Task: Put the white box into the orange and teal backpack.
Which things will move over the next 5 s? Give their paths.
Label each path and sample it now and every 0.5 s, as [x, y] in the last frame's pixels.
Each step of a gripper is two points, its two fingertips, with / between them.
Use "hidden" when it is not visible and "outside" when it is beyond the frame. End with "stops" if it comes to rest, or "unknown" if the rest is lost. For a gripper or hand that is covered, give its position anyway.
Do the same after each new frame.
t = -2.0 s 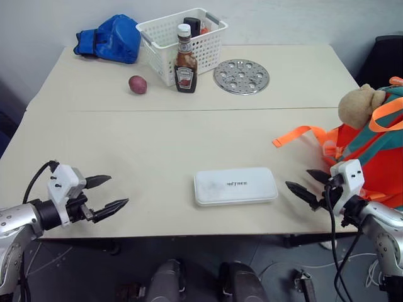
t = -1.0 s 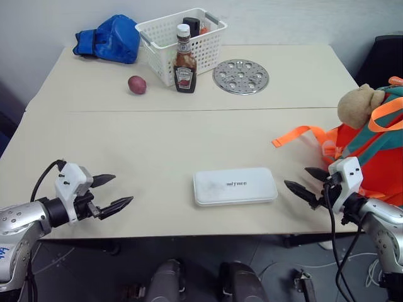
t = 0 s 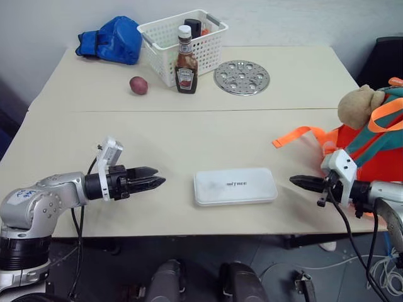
white box: [236, 186] [236, 186] [237, 186] [236, 181] [224, 169] [205, 149] [201, 137] [190, 130] [166, 121] [143, 109] [128, 104]
orange and teal backpack: [377, 148] [377, 148] [377, 148] [377, 148] [377, 148] [377, 148] [377, 147] [372, 143] [354, 135] [297, 125] [254, 133]
beige plush zipper charm: [360, 107] [360, 107] [360, 107] [360, 107] [360, 107] [360, 107] [362, 105] [354, 103] [318, 104] [244, 117] [226, 145]
left gripper: [158, 171]/[166, 179] [171, 182]/[174, 179] [201, 187]/[207, 184] [220, 184]/[227, 175] [209, 173]/[213, 167] [190, 156]/[194, 150] [187, 146]/[190, 140] [177, 139]/[180, 133] [155, 132]/[158, 125] [134, 122]/[136, 115] [117, 118]/[118, 113]
right gripper: [292, 178]/[289, 179] [280, 183]/[278, 182] [276, 183]/[275, 181] [276, 185]/[275, 182] [289, 181]/[284, 182] [329, 170]/[318, 176] [359, 150]/[341, 154] [342, 131]/[323, 131] [303, 130]/[290, 131] [261, 148]/[253, 155] [251, 164]/[245, 174]

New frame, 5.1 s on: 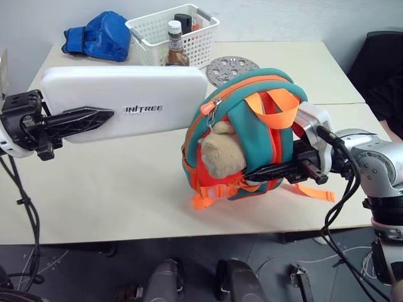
white box: [125, 103] [106, 100] [108, 111] [145, 137] [150, 131] [144, 123] [159, 128] [169, 118] [224, 136] hidden hidden
orange and teal backpack: [245, 134] [244, 135] [244, 134] [248, 134] [253, 136] [258, 138] [261, 138] [259, 140] [255, 139] [248, 140] [246, 140]
beige plush zipper charm: [223, 151] [220, 152] [220, 150] [219, 151] [217, 151] [216, 148] [218, 150] [217, 157] [206, 153] [191, 154] [193, 154]
left gripper: [114, 118]/[115, 113] [98, 114]/[97, 109] [100, 125]/[100, 122] [134, 140]/[136, 147] [138, 131]/[139, 141] [131, 123]/[131, 132] [148, 125]/[148, 137] [159, 114]/[160, 126] [215, 129]/[215, 143] [222, 130]/[223, 147] [186, 123]/[192, 157]
right gripper: [249, 167]/[243, 177] [247, 170]/[241, 180] [246, 169]/[240, 179] [245, 171]/[239, 181] [242, 174]/[237, 184] [241, 176]/[236, 186] [241, 176]/[235, 186] [241, 179]/[235, 189] [236, 177]/[231, 187] [227, 177]/[222, 186] [224, 177]/[218, 186]

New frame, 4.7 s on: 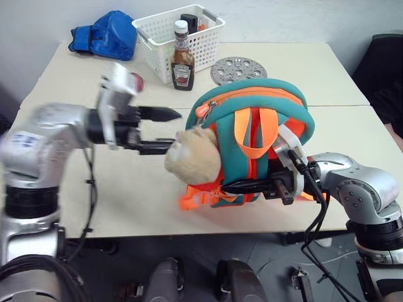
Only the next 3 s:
orange and teal backpack: [247, 141] [246, 140] [245, 139] [242, 140] [237, 139] stops
beige plush zipper charm: [193, 156] [193, 152] [192, 150] [167, 133] [148, 137] [157, 162] [161, 173]
left gripper: [182, 116]/[186, 148] [189, 128]/[195, 163] [192, 138]/[198, 164] [165, 126]/[170, 141] [143, 127]/[149, 142] [152, 151]/[161, 168] [128, 162]/[139, 185]
right gripper: [226, 179]/[220, 188] [222, 176]/[216, 185] [219, 174]/[214, 182] [220, 175]/[214, 183] [223, 173]/[217, 182] [227, 168]/[220, 180] [286, 168]/[282, 188]

